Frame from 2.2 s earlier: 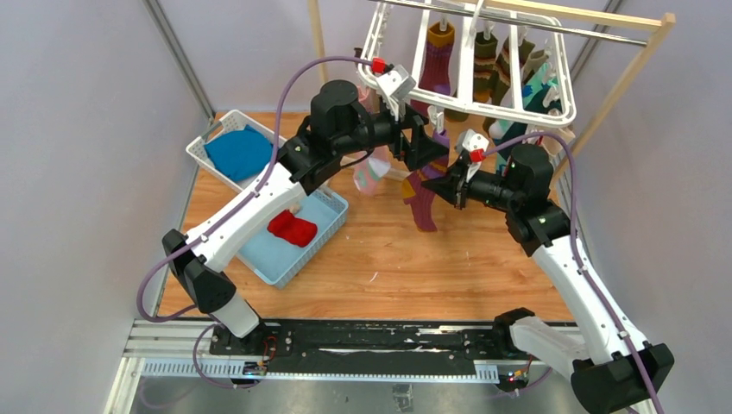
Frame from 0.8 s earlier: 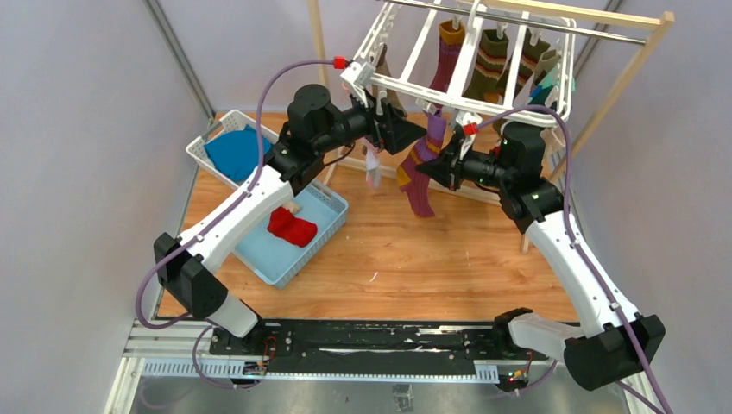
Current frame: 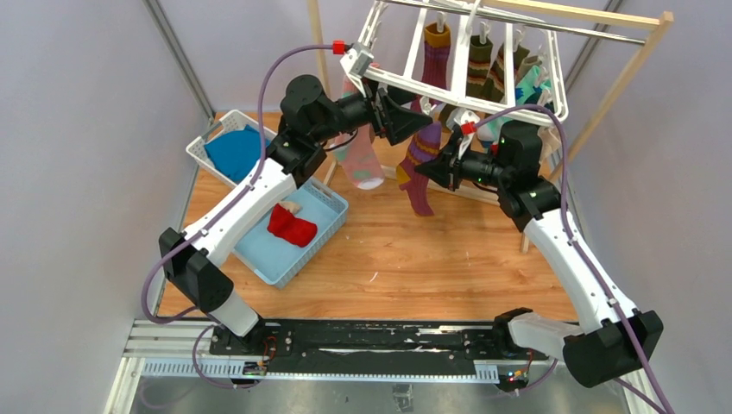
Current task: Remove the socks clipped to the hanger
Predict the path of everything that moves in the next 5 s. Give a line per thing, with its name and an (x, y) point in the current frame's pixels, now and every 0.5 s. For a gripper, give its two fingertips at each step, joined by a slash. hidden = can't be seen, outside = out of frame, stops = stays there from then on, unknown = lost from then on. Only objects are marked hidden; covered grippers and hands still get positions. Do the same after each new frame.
pink patterned sock: (359, 137) (368, 132) (371, 131) (374, 130) (367, 130) (369, 128) (363, 131) (368, 134) (372, 136) (369, 134) (366, 127)
robot's left gripper: (416, 96)/(432, 117) (423, 86)/(435, 108) (431, 88)/(441, 111) (434, 89)/(442, 104) (437, 103)/(440, 108) (419, 108)/(435, 130) (405, 113)/(423, 138) (407, 118)/(424, 154) (408, 103)/(428, 139) (419, 102)/(437, 139) (428, 89)/(450, 121)

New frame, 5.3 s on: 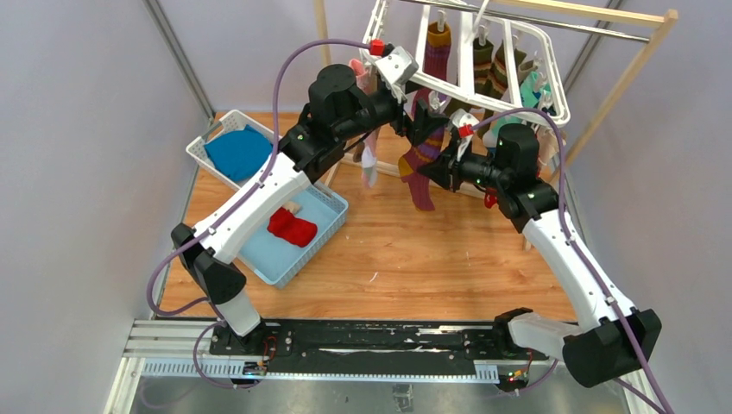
robot's left gripper: (425, 85)/(449, 116) (420, 84)/(446, 114) (422, 80)/(448, 109) (430, 76)/(456, 102) (433, 85)/(450, 101) (422, 86)/(450, 113) (404, 108)/(430, 139) (401, 126)/(420, 161) (413, 143)/(426, 180) (411, 173)/(426, 199) (432, 188)/(434, 192)
robot's right gripper: (417, 169)/(419, 166) (415, 168)/(416, 167) (414, 167)/(414, 166) (414, 166)/(414, 165) (414, 168)/(414, 167) (414, 169)/(414, 168) (411, 176)/(419, 163) (420, 184)/(438, 155) (437, 192)/(459, 159) (446, 192)/(468, 157) (441, 171)/(457, 149)

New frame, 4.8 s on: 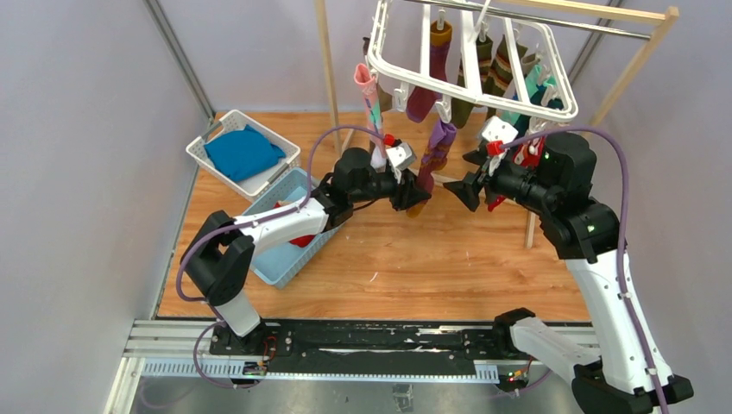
purple striped sock: (431, 167) (431, 170) (427, 164) (422, 160) (420, 159) (418, 165) (426, 166) (428, 170) (429, 173) (431, 175) (425, 195)
pink patterned sock: (372, 117) (370, 115) (367, 112) (366, 112) (368, 114) (370, 116) (376, 116) (377, 120) (372, 121) (378, 127) (380, 129)
robot's left gripper: (428, 186)/(432, 195) (434, 191)/(434, 192) (433, 187)/(433, 187) (425, 175)/(425, 175) (423, 177)/(424, 177) (427, 181)/(427, 182) (428, 186)/(429, 186) (431, 192)/(431, 192) stops
robot's right gripper: (444, 182)/(462, 157) (438, 153)/(455, 133) (434, 139)/(455, 117) (443, 179)/(468, 150) (442, 147)/(464, 121) (421, 129)/(438, 111) (439, 122)/(458, 103) (444, 119)/(460, 102) (441, 108)/(451, 94) (444, 110)/(456, 93) (449, 104)/(454, 97)

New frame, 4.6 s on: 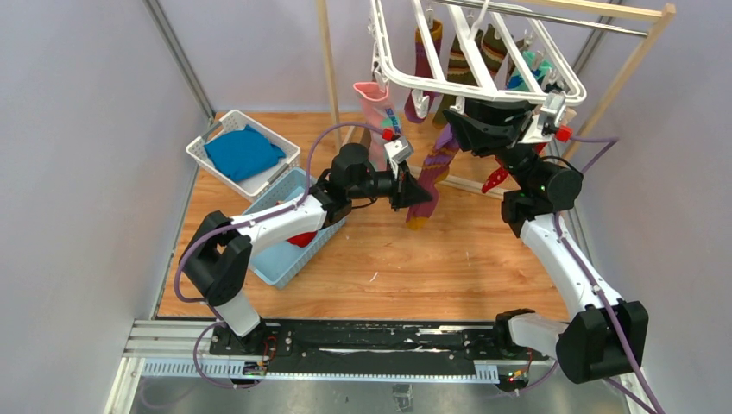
purple striped sock: (432, 175) (423, 201) (415, 203) (359, 200) (285, 212) (282, 232) (289, 241) stops
robot's left gripper: (433, 197)/(433, 197) (433, 197)/(433, 197) (423, 200)/(423, 200) (368, 193)/(368, 194) (275, 198)/(276, 199) (258, 191)/(281, 218) (306, 174)/(325, 208) (324, 181)/(339, 214) (357, 179)/(367, 214) (357, 159)/(377, 191) (353, 108)/(378, 136)
robot's right gripper: (446, 107)/(455, 95) (449, 104)/(454, 97) (441, 123)/(462, 97) (438, 168)/(460, 141) (444, 212)/(464, 185) (475, 214)/(505, 189) (523, 183)/(569, 169) (496, 163)/(531, 145) (474, 174)/(498, 151) (501, 182)/(537, 163) (491, 188)/(523, 170)

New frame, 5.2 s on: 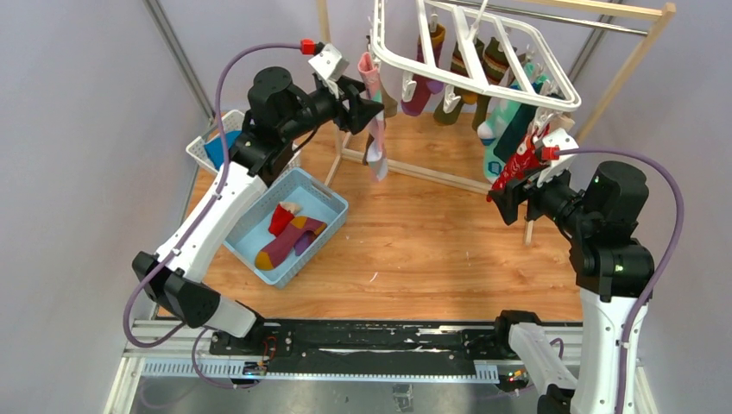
pink patterned sock: (374, 117) (383, 132) (407, 161) (432, 185) (457, 188) (467, 187) (472, 190) (479, 185) (472, 174) (463, 173) (459, 172)
robot's left gripper: (368, 87)/(384, 103) (381, 109)/(383, 112) (403, 144)/(404, 147) (436, 163)/(437, 167) (462, 170)/(463, 174) (473, 174)/(474, 178) (483, 177)/(484, 180) (489, 169)/(496, 183) (458, 159)/(475, 191) (447, 133)/(457, 173) (461, 137)/(464, 147)
robot's right gripper: (490, 189)/(521, 171) (481, 191)/(507, 170) (469, 193)/(488, 166) (468, 179)/(482, 155) (472, 161)/(487, 144) (475, 138)/(490, 124) (478, 133)/(488, 122) (487, 130)/(503, 121) (492, 137)/(508, 128) (486, 133)/(498, 126) (482, 137)/(493, 128)

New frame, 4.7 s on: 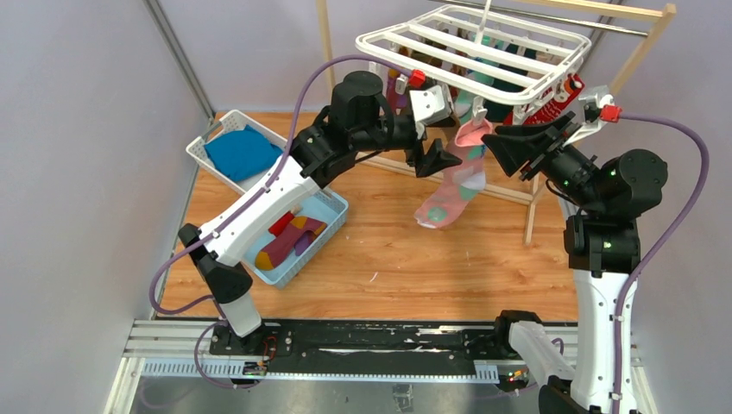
pink patterned sock: (460, 176) (462, 174) (468, 179) (472, 180) (475, 178) (475, 178) (456, 186) (378, 172) (301, 180) (280, 220) (284, 213)
robot's left gripper: (455, 125)/(463, 160) (464, 141)/(465, 145) (468, 155)/(468, 156) (471, 156)/(472, 157) (472, 155)/(472, 156) (472, 155)/(472, 156) (463, 168)/(463, 169) (370, 137)/(370, 137) (290, 150)/(291, 150) (264, 168)/(296, 190) (345, 117)/(364, 148)
robot's right gripper: (485, 133)/(496, 126) (480, 138)/(492, 126) (479, 125)/(496, 106) (472, 117)/(483, 102) (471, 111)/(479, 100) (474, 106)/(477, 101) (475, 106)/(478, 101) (461, 134)/(477, 112) (454, 190)/(467, 163) (453, 208)/(467, 181) (455, 207)/(469, 179)

